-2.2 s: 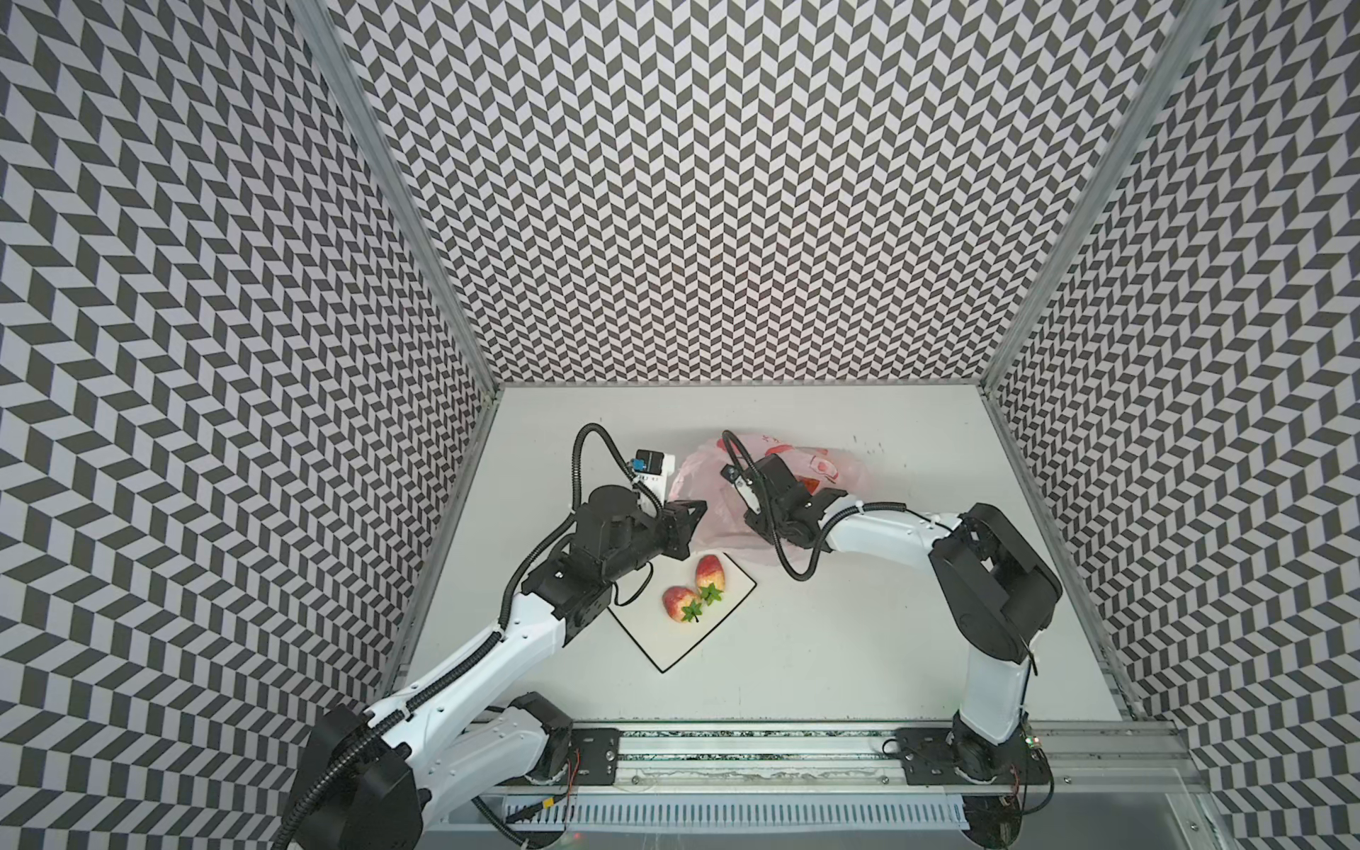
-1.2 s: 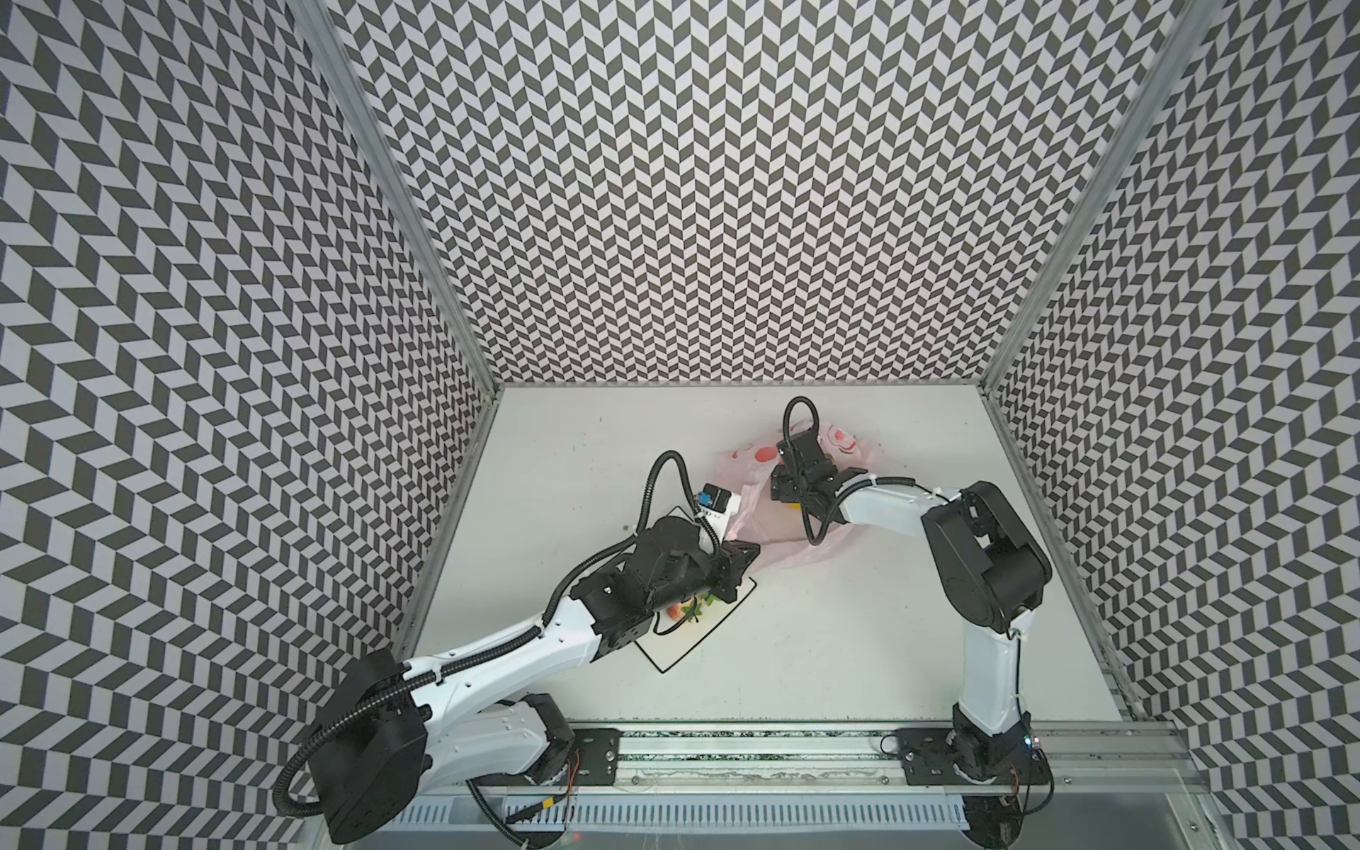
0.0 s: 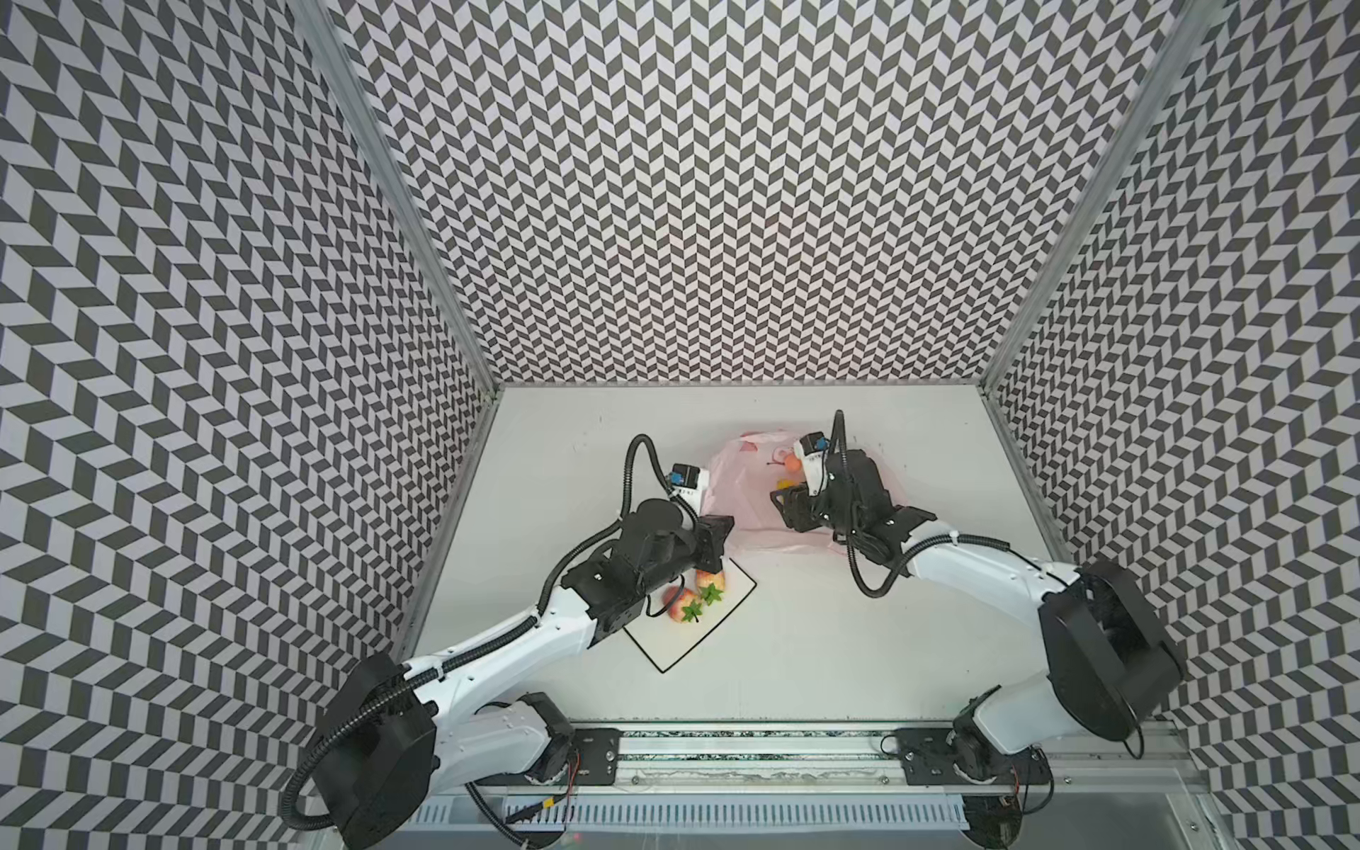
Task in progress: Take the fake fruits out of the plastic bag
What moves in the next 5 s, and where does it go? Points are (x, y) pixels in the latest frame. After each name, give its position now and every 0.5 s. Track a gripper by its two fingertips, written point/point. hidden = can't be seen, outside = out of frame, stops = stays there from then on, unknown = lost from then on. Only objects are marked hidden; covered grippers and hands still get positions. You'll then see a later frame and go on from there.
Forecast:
round yellow fruit: (791, 487) (787, 497) (750, 544) (686, 594) (647, 627) (654, 625) (658, 619) stops
left gripper: (733, 518)/(735, 523) (717, 498)/(718, 502) (714, 484)/(716, 489) (706, 470)/(707, 475) (701, 461)/(701, 465) (701, 461)/(701, 465) (701, 461)/(701, 465) (701, 461)/(701, 465) (706, 465)/(706, 469) (714, 467)/(714, 472) (750, 487)/(750, 491)
right gripper: (773, 497)/(791, 482) (766, 509)/(789, 487) (731, 559)/(750, 527) (675, 611)/(688, 578) (639, 646)/(649, 611) (643, 645)/(656, 609) (659, 625)/(670, 590) (724, 529)/(724, 509) (741, 510)/(745, 491) (748, 516)/(757, 495) (801, 516)/(801, 493)

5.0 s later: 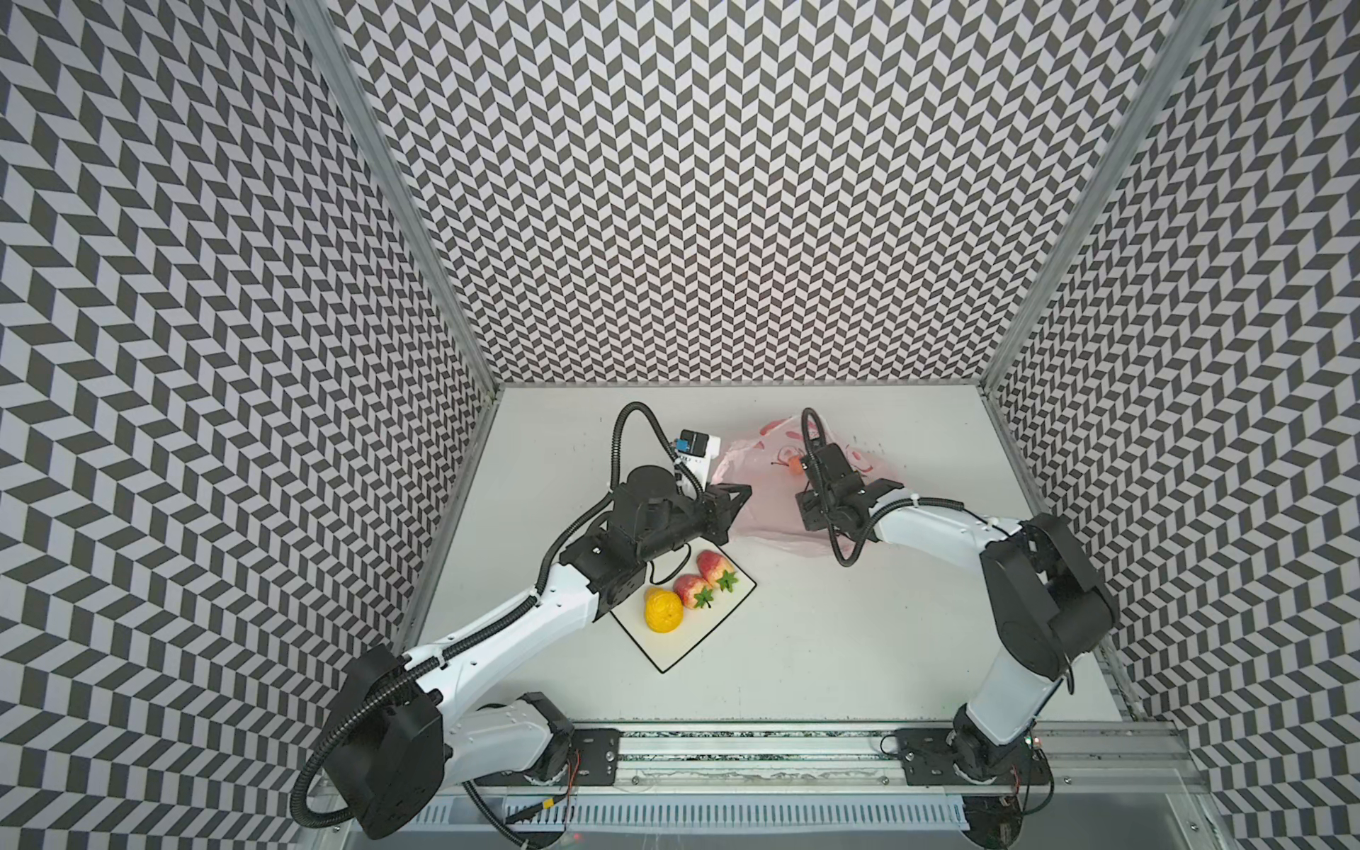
pink plastic bag: (801, 489) (822, 495) (832, 494) (832, 492) (828, 491) (829, 491) (835, 488) (829, 481) (821, 475) (810, 473) (799, 475)
small pink peach: hidden hidden hidden hidden hidden hidden hidden (825, 493) (790, 508) (720, 534) (669, 549)
left gripper: (750, 487)/(750, 491) (784, 533)/(786, 538) (805, 551)/(807, 555) (813, 551)/(815, 555) (808, 544)/(808, 548) (789, 527)/(790, 531) (772, 513)/(774, 518) (766, 496)/(766, 501) (748, 467)/(749, 471) (724, 449)/(725, 453) (707, 446)/(707, 450)
right gripper: (801, 516)/(801, 493) (810, 493)/(818, 463) (816, 492)/(829, 467) (814, 492)/(827, 472) (811, 493)/(821, 476) (818, 501)/(824, 483) (822, 502)/(828, 486) (813, 491)/(822, 478) (771, 507)/(782, 490) (702, 535)/(714, 517) (657, 553)/(670, 537)

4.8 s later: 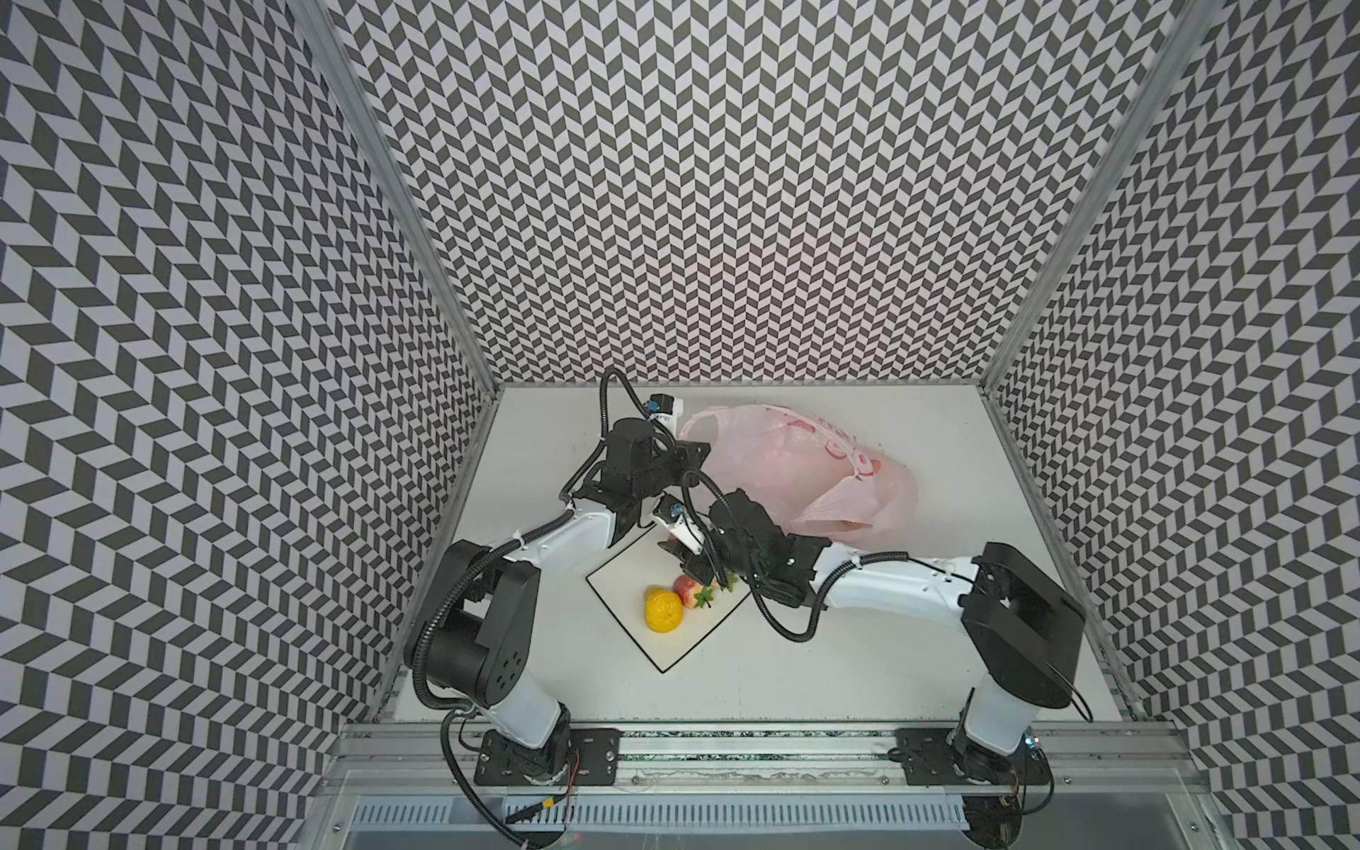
pink plastic bag: (801, 474) (795, 476) (795, 476) (795, 478) (795, 478) (798, 481) (807, 485) (827, 479) (836, 465) stops
left gripper: (710, 444)/(710, 448) (703, 448)/(703, 453) (701, 448)/(701, 453) (701, 448)/(701, 453) (705, 450)/(705, 454) (715, 455)/(717, 460) (730, 465)/(730, 470) (756, 497)/(757, 501) (783, 526)/(785, 530) (790, 535)/(791, 539) (794, 538)/(794, 542)
right gripper: (661, 546)/(674, 531) (652, 563)/(665, 546) (644, 572)/(663, 544) (658, 593)/(674, 568) (729, 526)/(731, 500) (756, 497)/(756, 472) (773, 508)/(778, 484) (825, 506)/(824, 481) (844, 485)/(848, 456) (832, 489)/(849, 461) (820, 494)/(837, 470)

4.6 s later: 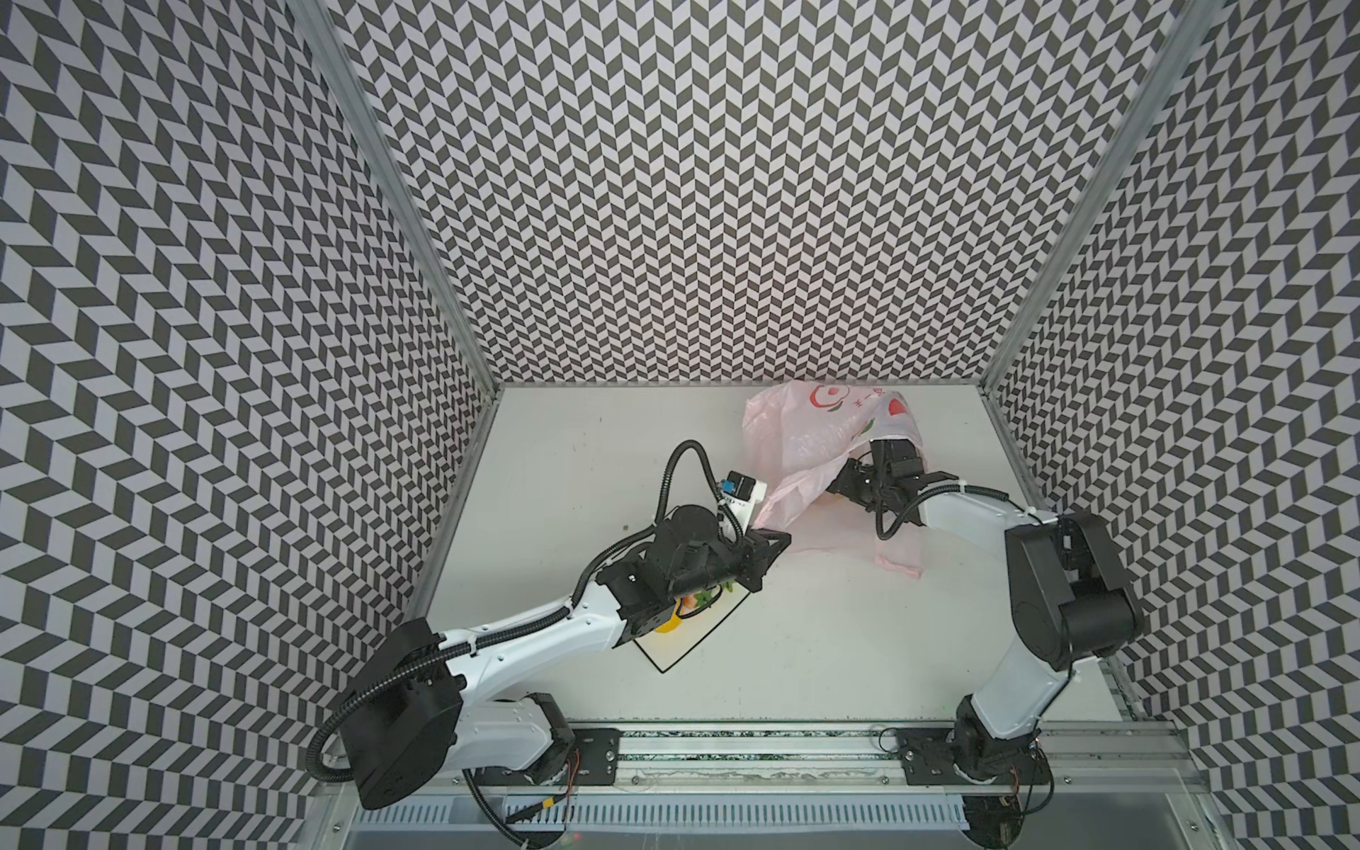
red mango: (835, 489) (826, 494) (818, 496) (818, 500) (818, 508) (805, 518) (752, 549) (691, 558) (664, 568) stops
left gripper: (791, 535)/(791, 540) (794, 538)/(794, 542) (794, 536)/(794, 540) (770, 507)/(772, 511) (766, 465)/(767, 469) (769, 444)/(769, 448) (766, 442)/(766, 447) (743, 439)/(743, 443) stops
right gripper: (829, 491)/(848, 463) (818, 495)/(835, 471) (808, 498)/(822, 477) (808, 504)/(818, 482) (810, 518)/(819, 493) (799, 531)/(812, 507) (747, 565)/(763, 536) (686, 572)/(699, 544) (663, 583)/(671, 552) (669, 586)/(671, 550) (734, 559)/(727, 536)

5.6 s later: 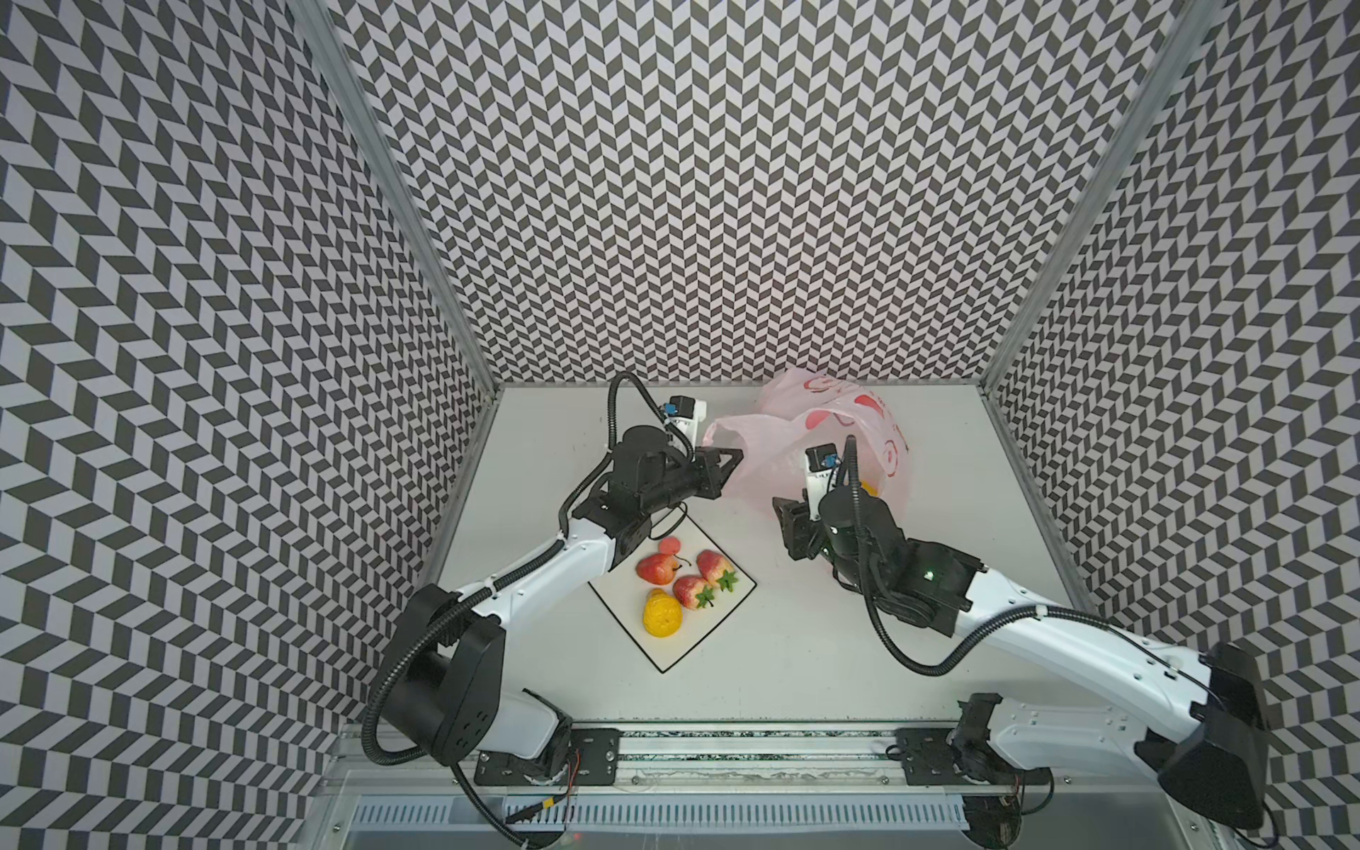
pink plastic bag: (820, 457) (822, 461) (828, 468) (840, 477) (856, 478) (854, 480) (855, 481) (870, 487) (913, 466) (909, 455) (894, 461)
yellow pear: (865, 493) (866, 497) (867, 499) hidden (865, 504) (865, 506) (871, 508) hidden (847, 510) (823, 544) (808, 551)
left gripper: (742, 450)/(744, 455) (750, 460)/(750, 464) (762, 469)/(762, 473) (788, 492)/(789, 496) (810, 517)/(812, 521) (814, 518)/(814, 523) (813, 517)/(813, 522) (797, 499)/(797, 504) (799, 468)/(801, 472) (809, 424)/(811, 428) (801, 425)/(813, 431)
right gripper: (782, 529)/(773, 501) (794, 535)/(792, 509) (818, 536)/(819, 508) (843, 520)/(845, 491) (855, 505)/(864, 471) (844, 499)/(858, 470) (854, 506)/(866, 479) (849, 515)/(856, 490) (834, 522)/(848, 503) (808, 552)/(830, 533) (794, 560)/(820, 539)

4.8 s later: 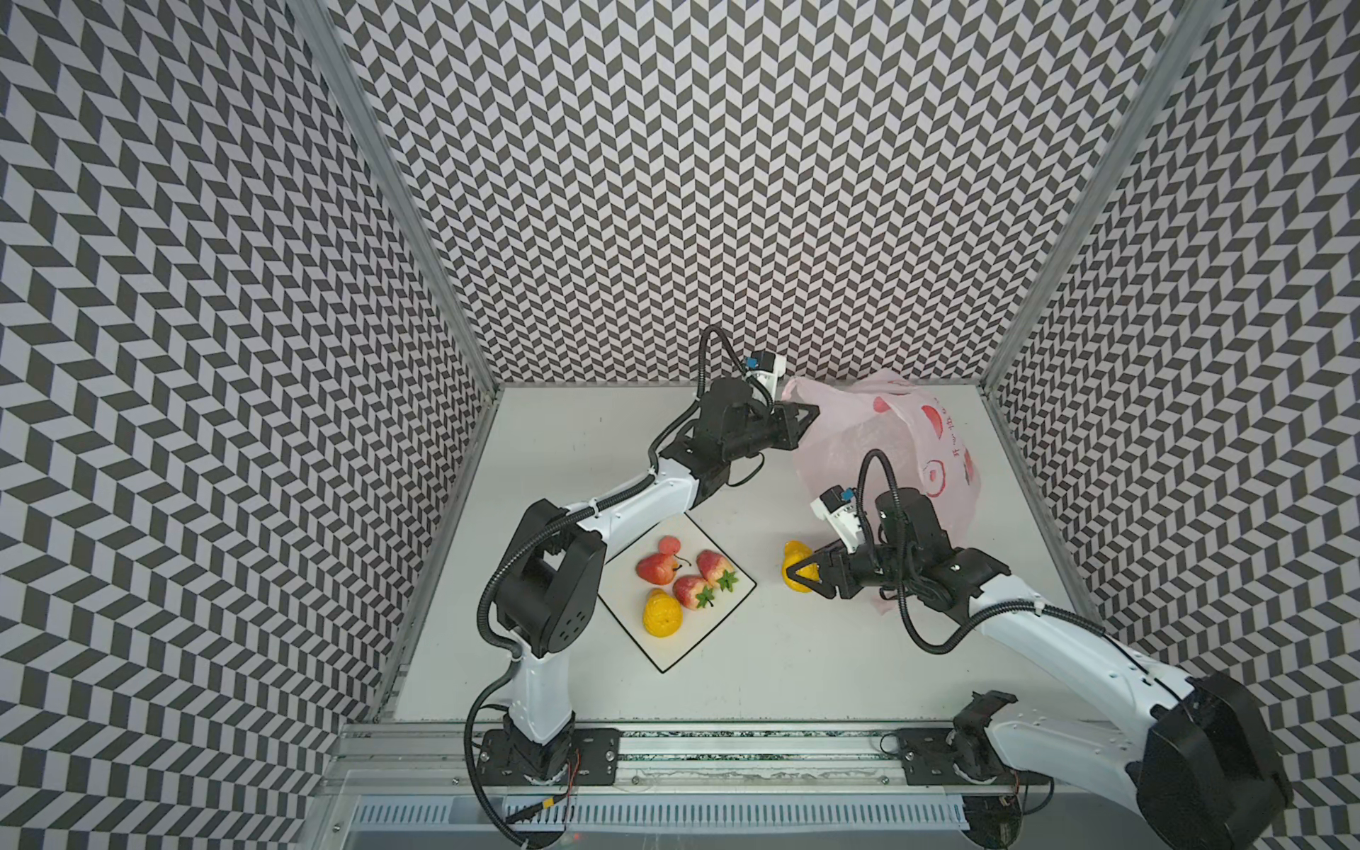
pink plastic bag: (892, 461) (897, 461) (905, 481) (895, 490) (888, 495) (888, 495) (888, 496) (882, 499) (874, 493) stops
yellow pear: (801, 565) (816, 535) (750, 539) (715, 541) (691, 547) stops
left gripper: (818, 406)/(820, 410) (782, 446)/(805, 455) (698, 432)/(722, 429) (641, 464)/(663, 456) (602, 487)/(623, 477) (601, 489)/(622, 478) (585, 488)/(607, 475) (527, 515)/(552, 486) (535, 522)/(564, 491) (553, 525)/(587, 497) (552, 484)/(591, 478)
right gripper: (788, 574)/(812, 552) (801, 544)/(829, 523) (735, 556)/(761, 529) (701, 557)/(716, 532) (677, 561)/(684, 538) (668, 569)/(677, 543) (739, 532)/(730, 501) (915, 507)/(934, 468) (901, 526)/(912, 485) stops

